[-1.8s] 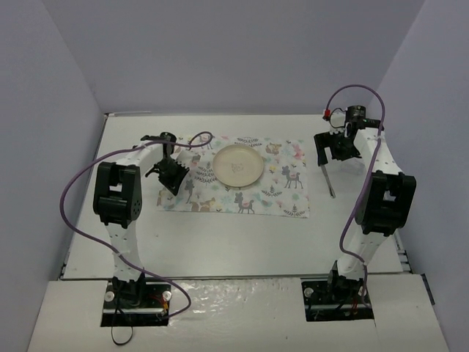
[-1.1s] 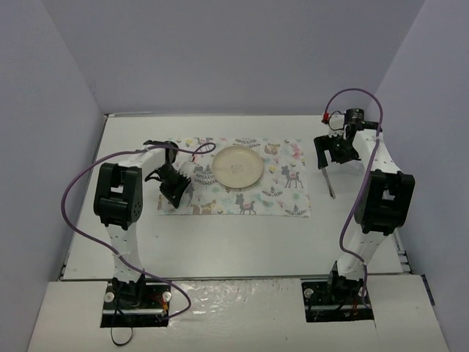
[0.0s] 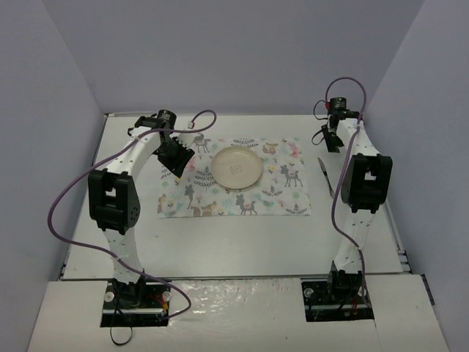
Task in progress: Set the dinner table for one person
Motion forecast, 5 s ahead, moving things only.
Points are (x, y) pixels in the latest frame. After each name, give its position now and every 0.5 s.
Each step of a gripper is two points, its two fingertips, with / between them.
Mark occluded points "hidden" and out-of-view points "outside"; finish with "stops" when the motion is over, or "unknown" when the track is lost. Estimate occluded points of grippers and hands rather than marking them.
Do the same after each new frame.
clear cup: hidden hidden hidden (346, 157) (294, 143) (285, 149) stops
robot's left gripper: (174, 171)/(181, 177) (173, 174)/(180, 180) (174, 174)/(181, 180) (172, 175)/(179, 181) (138, 159)/(148, 164) (131, 165)/(142, 171) (132, 167)/(143, 173) (133, 168)/(144, 174) (134, 168)/(146, 174) (122, 175)/(135, 180) (121, 189)/(134, 193)
robot's right gripper: (339, 152)/(360, 145) (342, 160)/(362, 150) (363, 168)/(370, 165) (358, 160)/(360, 159) (300, 140)/(302, 140) (291, 148)/(293, 148) (296, 147)/(297, 146) (290, 149)/(297, 147) (289, 149)/(299, 145) (331, 156)/(345, 153) (322, 188)/(335, 186)

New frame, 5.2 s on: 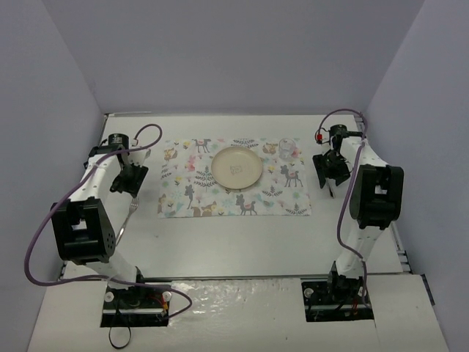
metal knife: (327, 177) (327, 177) (327, 170) (327, 161) (320, 152) (303, 162) (285, 172) (275, 177) (271, 176) stops
robot's left gripper: (121, 192)/(134, 196) (116, 196)/(129, 201) (117, 195)/(131, 199) (118, 193)/(131, 197) (113, 178)/(127, 183) (110, 182)/(125, 187) (108, 188)/(123, 193) (108, 190)/(123, 195) (108, 191)/(123, 196) (109, 191)/(124, 197) (116, 216)/(130, 221)
robot's right gripper: (322, 187)/(335, 185) (323, 185)/(335, 183) (325, 184)/(329, 184) (325, 183)/(327, 182) (304, 152)/(306, 152) (285, 176)/(287, 176) (277, 187)/(279, 187) (275, 182)/(277, 182) (271, 181)/(273, 181) (266, 179)/(276, 179) (270, 154)/(288, 150)

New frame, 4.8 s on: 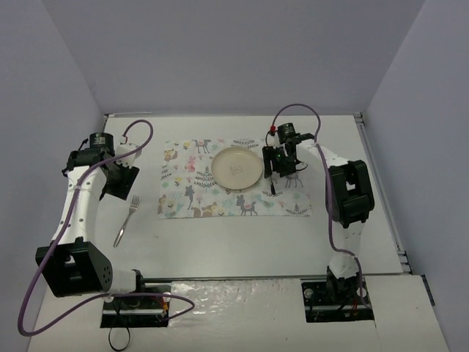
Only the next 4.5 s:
metal fork: (127, 220) (127, 220) (127, 220) (127, 219) (128, 210) (154, 160) (183, 173) (192, 174) stops
robot's left gripper: (110, 192)/(125, 197) (117, 237)/(130, 242) (119, 223)/(132, 228) (122, 220)/(134, 225) (128, 215)/(131, 215) (155, 153)/(158, 154) (183, 174)/(186, 175) (192, 172)/(195, 172) (190, 174)/(199, 174) (183, 169)/(194, 170)
robot's right gripper: (266, 177)/(279, 175) (282, 129)/(302, 125) (293, 135)/(313, 133) (298, 135)/(318, 133) (298, 136)/(318, 134) (301, 138)/(322, 136) (319, 139)/(340, 139) (329, 142)/(350, 142) (330, 142)/(352, 143) (335, 142)/(357, 143)

